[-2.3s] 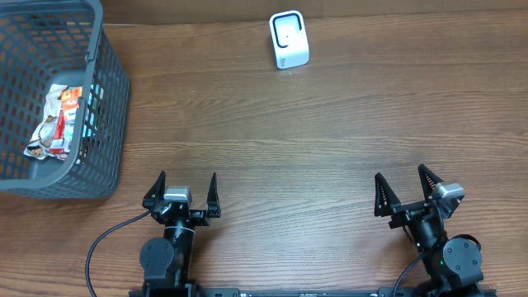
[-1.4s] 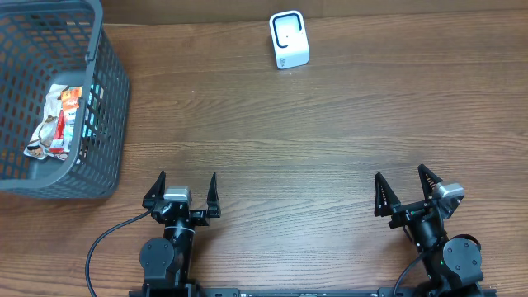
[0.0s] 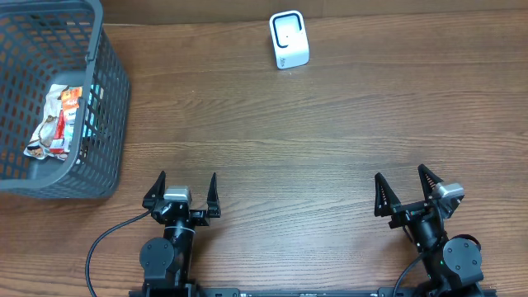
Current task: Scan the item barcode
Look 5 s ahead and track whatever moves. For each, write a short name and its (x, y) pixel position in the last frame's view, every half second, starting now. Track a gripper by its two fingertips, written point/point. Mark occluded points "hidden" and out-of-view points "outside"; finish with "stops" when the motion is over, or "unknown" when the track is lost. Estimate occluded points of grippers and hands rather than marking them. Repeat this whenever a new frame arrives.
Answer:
robot's left gripper: (168, 173)/(211, 175) (168, 173)/(211, 175) (168, 173)/(211, 175) (168, 173)/(211, 175) (168, 173)/(211, 175) (169, 174)/(211, 175) (173, 185)/(217, 190) (154, 180)/(206, 185) (161, 116)/(209, 120) (71, 49)/(128, 38) (4, 75)/(60, 51)

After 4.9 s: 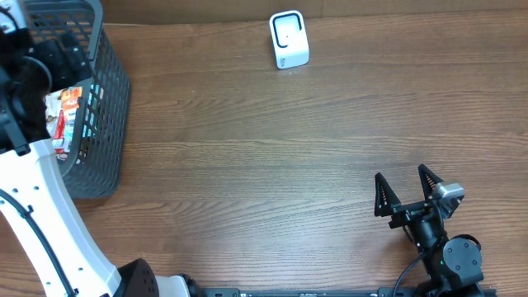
teal packet: (80, 115) (80, 115) (80, 115) (80, 115) (80, 115) (80, 114) (78, 112) (55, 88) (25, 58) (81, 64) (185, 97)
small orange packet: (72, 101) (72, 101) (72, 101) (72, 101) (72, 101) (71, 100) (70, 99) (45, 78) (15, 62) (68, 65) (180, 90)
robot's left gripper: (16, 68)/(73, 47) (4, 98)/(54, 72) (9, 112)/(54, 85) (37, 114)/(77, 94) (64, 117)/(100, 103) (81, 125)/(108, 114) (85, 122)/(102, 116) (65, 105)/(83, 98) outside/(23, 54) (80, 74)/(105, 63) (182, 108)/(205, 104)

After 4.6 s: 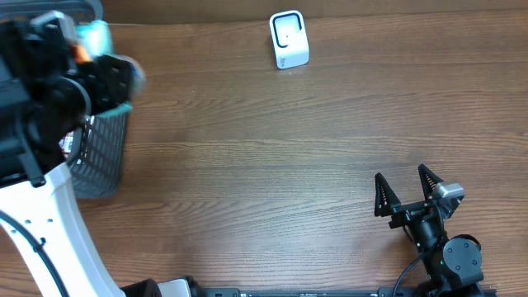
teal packet: (104, 69) (205, 104) (259, 144) (283, 163) stops
small orange packet: (89, 66) (202, 96) hidden hidden hidden (283, 158) stops
robot's left gripper: (104, 82)/(129, 73) (202, 115)/(225, 113) (261, 161)/(282, 160) (274, 173)/(294, 172) (265, 174)/(304, 171) (269, 151)/(311, 149) (221, 133)/(263, 123) (177, 135)/(218, 122) (226, 140)/(234, 139) (255, 155)/(265, 154) (263, 155)/(274, 153)

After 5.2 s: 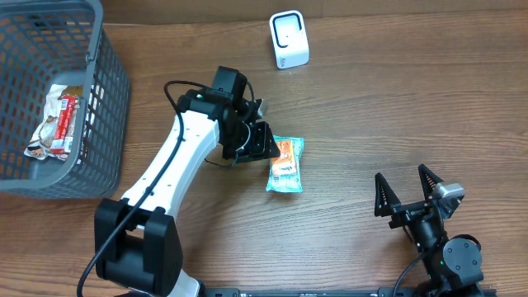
small orange packet: (283, 158) (284, 158) (281, 154) (277, 149) (247, 148) hidden hidden hidden (203, 166) (200, 167) hidden
robot's left gripper: (265, 157)/(277, 154) (270, 161)/(281, 159) (275, 161)/(278, 161) (276, 154)/(276, 153) (242, 145)/(242, 145) (210, 153)/(210, 153) (208, 162)/(208, 162) (208, 158)/(208, 158) (206, 164)/(206, 164) (194, 167)/(207, 169) (204, 155)/(220, 154)

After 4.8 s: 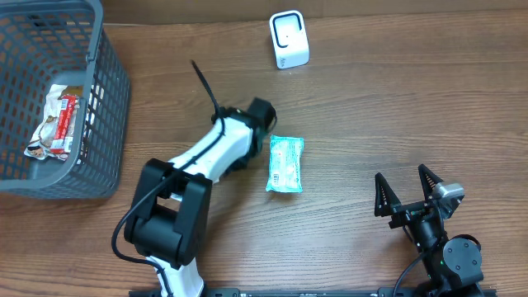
small orange packet: hidden (196, 170) (196, 170) (196, 170) (196, 170) (200, 169) (205, 168) (201, 166) (208, 163) (220, 161) (233, 160)
robot's left gripper: (202, 160)/(216, 160) (201, 155)/(220, 153) (157, 142)/(180, 129) (171, 159)/(193, 147) (176, 171)/(196, 161) (185, 174)/(202, 164) (199, 170)/(210, 165) (203, 169)/(205, 168) (208, 160)/(208, 160) (220, 155)/(220, 155) (229, 154)/(229, 154)

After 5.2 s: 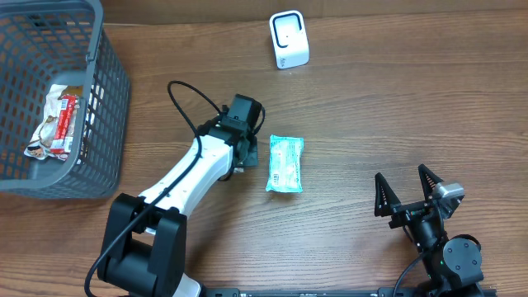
teal packet: (285, 164) (292, 164) (299, 164) (308, 164) (318, 164) (328, 165) stops
small orange packet: (238, 159) (253, 164) (269, 169) (278, 172) (277, 170) (276, 167) (274, 172) stops
robot's left gripper: (236, 155)/(236, 155) (254, 167)/(254, 167) (269, 173)/(269, 173) (293, 171)/(293, 171) (293, 176)/(293, 176) (274, 165)/(276, 165) (264, 166)/(283, 166) (260, 127)/(285, 126) (283, 150)/(304, 147) (292, 159)/(310, 157) (280, 156)/(297, 154)

